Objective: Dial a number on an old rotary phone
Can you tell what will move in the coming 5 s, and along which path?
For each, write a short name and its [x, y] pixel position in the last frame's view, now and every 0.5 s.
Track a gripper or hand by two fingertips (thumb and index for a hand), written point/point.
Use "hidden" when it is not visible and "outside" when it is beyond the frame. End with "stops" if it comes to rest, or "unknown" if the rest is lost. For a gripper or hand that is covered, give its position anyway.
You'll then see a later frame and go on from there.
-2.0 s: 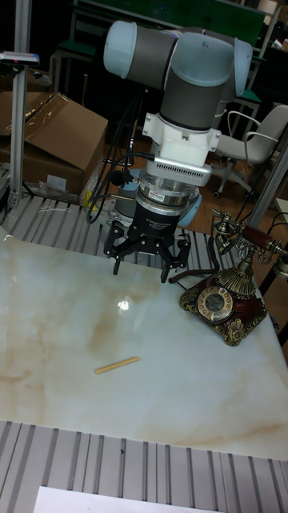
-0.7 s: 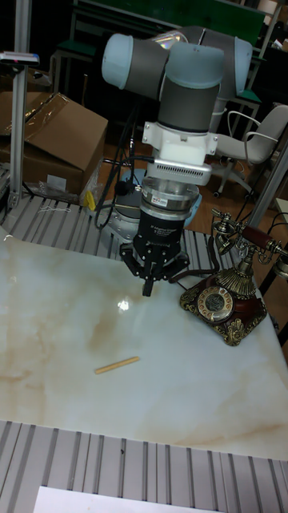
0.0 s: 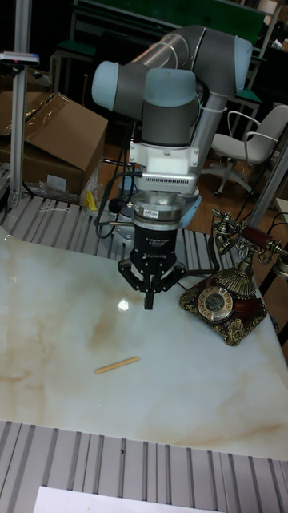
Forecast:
black two-finger gripper: [147, 309]/[150, 309] [135, 303]/[138, 304] [133, 303]/[136, 303] [129, 308]/[134, 307] [123, 323]/[131, 320] [117, 338]/[128, 332] [116, 350]/[127, 342] [123, 358]/[128, 347] [130, 367]/[129, 353] [129, 366]/[125, 351] [127, 365]/[124, 353]

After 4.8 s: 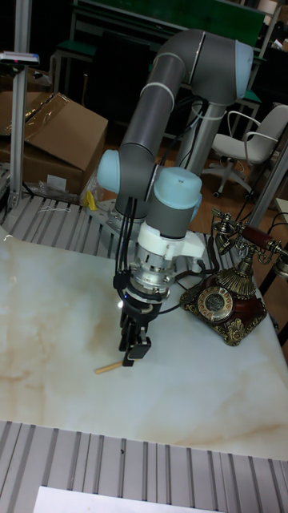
small wooden stick: [117, 365] [116, 363] [113, 358] [104, 351] [95, 344] [113, 337] [126, 332] [128, 334] [130, 336] [133, 339] [133, 334]
black two-finger gripper: [127, 365]/[123, 350] [127, 365]/[125, 357] [122, 364]/[123, 359] [110, 359]/[114, 355] [97, 355]/[105, 351] [109, 347]/[116, 346] [118, 342]/[125, 343] [118, 343]/[125, 345] [121, 346]/[128, 348] [124, 350]/[131, 351] [124, 346]/[132, 346]

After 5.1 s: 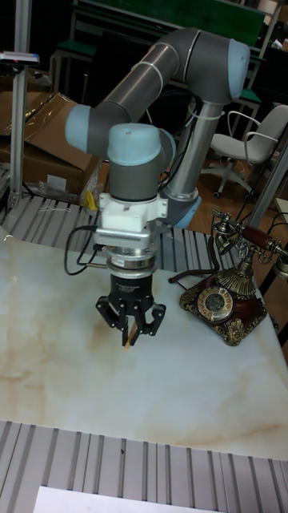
small wooden stick: [133, 333] [160, 323] [171, 317] [180, 310] [190, 303] [196, 299] [201, 297] [206, 298] [211, 298] [215, 297] [218, 296]
black two-finger gripper: [124, 345]/[132, 345] [151, 335]/[158, 336] [162, 329]/[170, 330] [172, 322]/[179, 323] [181, 315]/[189, 316] [187, 310]/[194, 311] [189, 307]/[197, 309] [195, 307]/[203, 309] [201, 306]/[209, 308] [205, 305]/[212, 307] [207, 304]/[214, 306]
human hand: outside outside outside outside [286, 397]/[284, 389] [286, 397]/[284, 389] [286, 397]/[284, 389] [283, 373]/[280, 366] [279, 349]/[276, 343] [264, 320]/[260, 314] [245, 296]/[241, 290]

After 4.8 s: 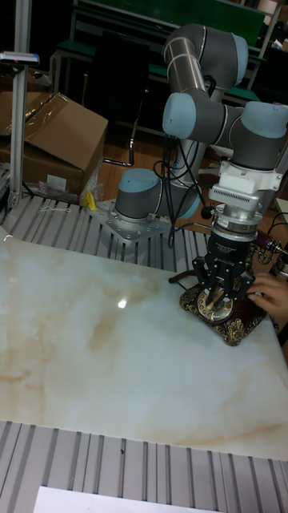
small wooden stick: [219, 296] [218, 295] [217, 295] [217, 294] [220, 289] [219, 289] [218, 289] [217, 289] [217, 292] [218, 293] [219, 294]
black two-finger gripper: [207, 305]/[215, 307] [207, 304]/[214, 306] [206, 303]/[214, 305] [207, 301]/[214, 303] [210, 297]/[218, 298] [209, 296]/[217, 298] [208, 296]/[216, 298] [207, 296]/[215, 298] [207, 298]/[215, 300] [208, 299]/[216, 301] [209, 299]/[217, 301]
human hand: [249, 296]/[245, 290] [239, 295]/[234, 289] [230, 294]/[224, 288] [223, 291]/[216, 286] [225, 286]/[220, 282] [224, 287]/[218, 282] [223, 287]/[217, 283] [222, 288]/[216, 284] [221, 291]/[216, 286] [222, 292]/[217, 287] [223, 292]/[218, 288]

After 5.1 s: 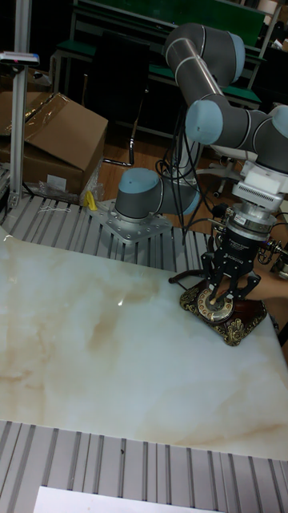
small wooden stick: [219, 294] [220, 295] [222, 296] [221, 301] [219, 309] [217, 316] [213, 317] [206, 314] [190, 309] [175, 303] [163, 307]
black two-finger gripper: [210, 299]/[217, 302] [211, 300]/[219, 302] [213, 301]/[220, 303] [212, 307]/[220, 309] [209, 316]/[217, 318] [207, 325]/[215, 326] [203, 325]/[211, 327] [196, 323]/[204, 325] [182, 319]/[190, 320] [168, 314]/[176, 315] [157, 314]/[166, 315]
human hand: [223, 293]/[218, 289] [225, 294]/[219, 289] [226, 294]/[221, 290] [225, 300]/[220, 295] [222, 308]/[218, 303] [219, 317]/[216, 312] [216, 318]/[212, 312] [217, 321]/[212, 316] [235, 342]/[230, 339] [254, 362]/[249, 362] [265, 374]/[260, 376]

